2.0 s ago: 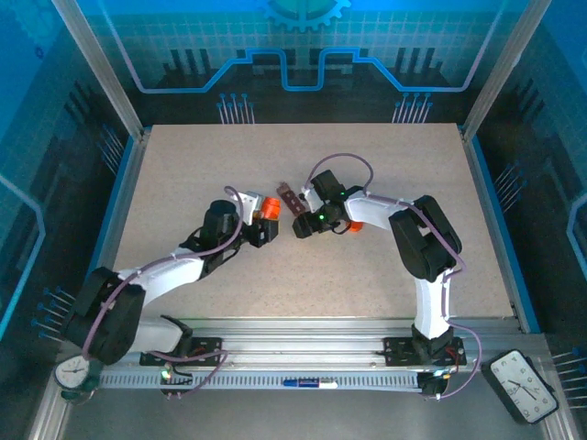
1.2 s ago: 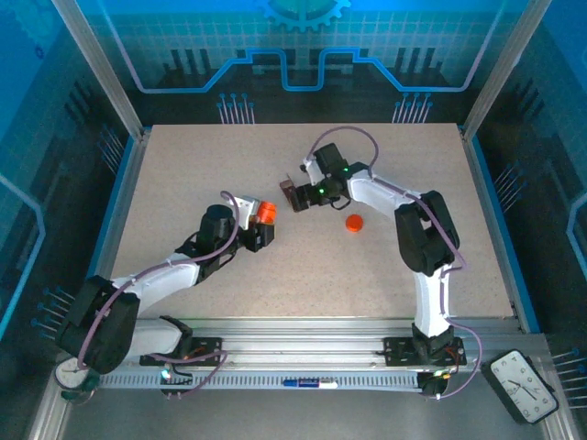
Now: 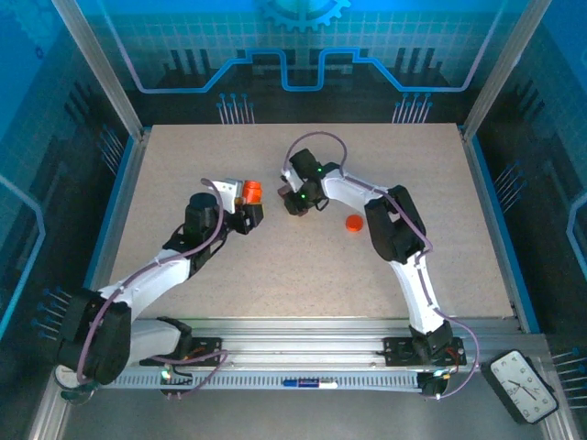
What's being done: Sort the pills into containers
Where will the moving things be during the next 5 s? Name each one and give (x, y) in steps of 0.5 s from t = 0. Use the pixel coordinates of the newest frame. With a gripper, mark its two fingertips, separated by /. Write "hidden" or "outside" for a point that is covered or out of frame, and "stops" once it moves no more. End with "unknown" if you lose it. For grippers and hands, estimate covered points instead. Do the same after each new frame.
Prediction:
orange pill bottle: (251, 201) (247, 204) (248, 212) (256, 226) (264, 238) (274, 243) (277, 243) (278, 242) stops
brown pill organizer: (293, 201) (292, 236) (300, 241) stops
robot's left gripper: (247, 202)/(261, 205) (243, 206)/(257, 209) (245, 215)/(258, 218) (254, 230)/(267, 234) (260, 246)/(273, 250) (268, 248)/(280, 252) (271, 248)/(283, 252) stops
robot's right gripper: (291, 209)/(300, 204) (294, 245)/(301, 238) (299, 253)/(313, 239) (308, 241)/(325, 234) (310, 244)/(326, 239) stops

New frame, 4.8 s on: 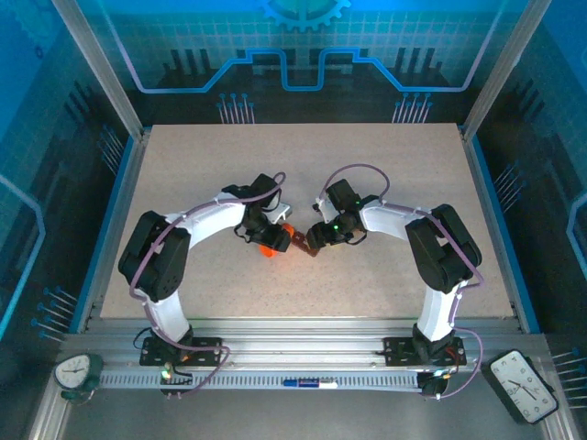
orange pill bottle: (277, 239) (277, 238) (278, 237) (278, 239) (278, 239) (281, 228) (280, 206) (275, 183) (271, 169) (273, 179) (275, 189)
robot's left gripper: (271, 244)/(284, 249) (270, 244)/(283, 249) (273, 239)/(285, 244) (270, 245)/(283, 250) (272, 242)/(284, 248) (275, 237)/(287, 243) (277, 209)/(289, 217) (268, 175)/(282, 184) (267, 166)/(282, 177) (269, 175)/(283, 186) (271, 184)/(285, 195)
robot's right gripper: (311, 245)/(326, 241) (311, 244)/(325, 241) (311, 244)/(325, 241) (310, 244)/(325, 241) (310, 244)/(325, 240) (310, 244)/(325, 240) (312, 234)/(329, 230) (337, 202)/(359, 199) (340, 216)/(362, 213) (343, 227)/(362, 223) (347, 226)/(362, 223)

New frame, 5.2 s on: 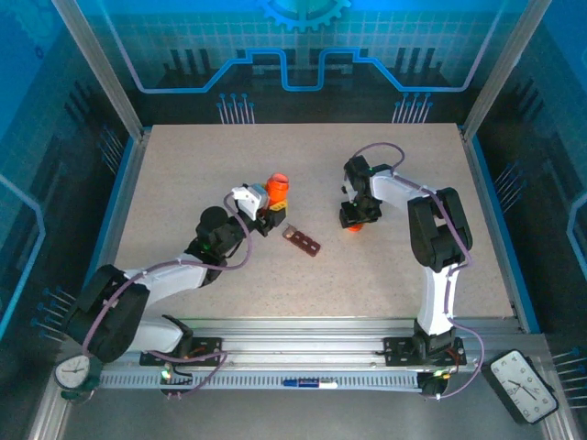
orange pill bottle: (276, 192) (283, 200) (293, 197) (302, 193) (303, 195) (305, 198) (305, 200) (304, 202) (304, 201) (304, 197) (304, 194)
orange bottle cap: (354, 223) (338, 186) (328, 174) (322, 178) (314, 183) (313, 185) (313, 190) (312, 191) (311, 190) (310, 185) (309, 181)
robot's left gripper: (272, 189)/(285, 200) (279, 198)/(290, 209) (291, 192)/(301, 204) (299, 187)/(308, 200) (301, 190)/(310, 204) (303, 194)/(311, 208) (304, 196)/(311, 210) (304, 198)/(311, 212) (302, 198)/(309, 211) (302, 191)/(309, 205) (302, 189)/(309, 203)
robot's right gripper: (348, 226)/(361, 223) (330, 189)/(343, 187) (321, 169)/(333, 167) (316, 180)/(327, 177) (308, 185)/(319, 182) (308, 188)/(318, 185) (308, 194)/(317, 191) (307, 195)/(317, 193) (304, 194)/(315, 193) (297, 186)/(313, 186) (308, 161)/(326, 164)

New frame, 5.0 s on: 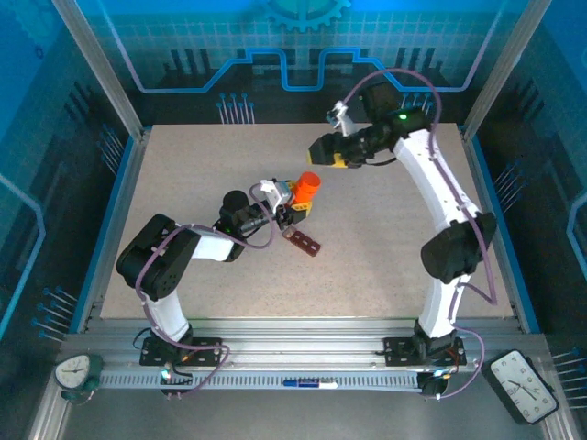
robot's right gripper: (308, 162)/(325, 165) (325, 154)/(344, 150) (308, 168)/(325, 155) (304, 180)/(320, 167) (305, 181)/(314, 174) (305, 179)/(315, 178) (299, 180)/(311, 176) (301, 185)/(312, 178) (300, 187)/(313, 184) (300, 177)/(322, 173) (310, 173)/(328, 157)

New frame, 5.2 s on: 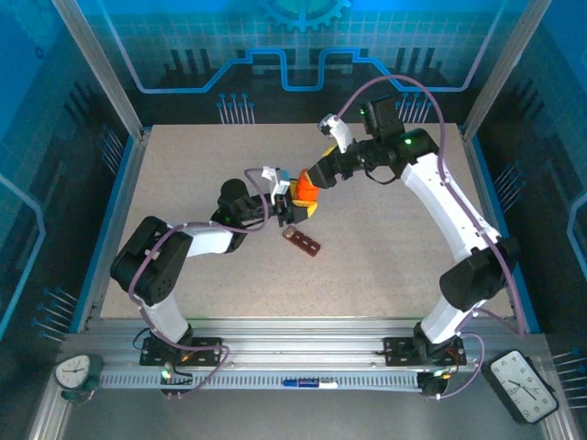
robot's right gripper: (307, 176)/(323, 160) (305, 182)/(317, 168) (303, 184)/(314, 171) (304, 183)/(311, 175) (303, 186)/(312, 179) (303, 184)/(315, 181) (307, 172)/(329, 167) (312, 182)/(329, 167) (302, 190)/(316, 174) (302, 189)/(310, 179) (300, 188)/(311, 183)

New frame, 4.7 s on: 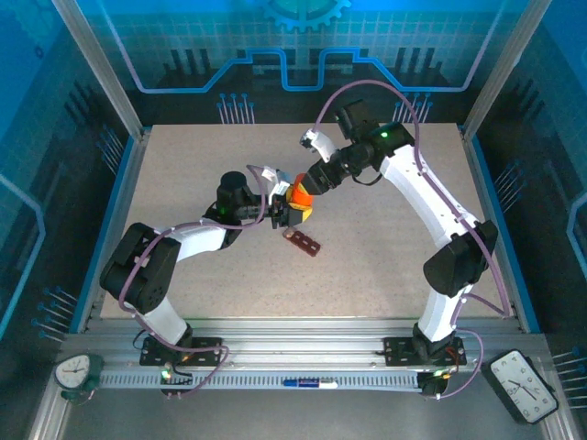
robot's right gripper: (302, 188)/(310, 180) (300, 188)/(312, 184) (301, 177)/(319, 175) (317, 171)/(335, 161) (300, 184)/(315, 167) (302, 185)/(310, 176) (301, 184)/(313, 180) (305, 173)/(323, 172) (315, 177)/(331, 164) (300, 185)/(314, 169) (300, 187)/(307, 179)

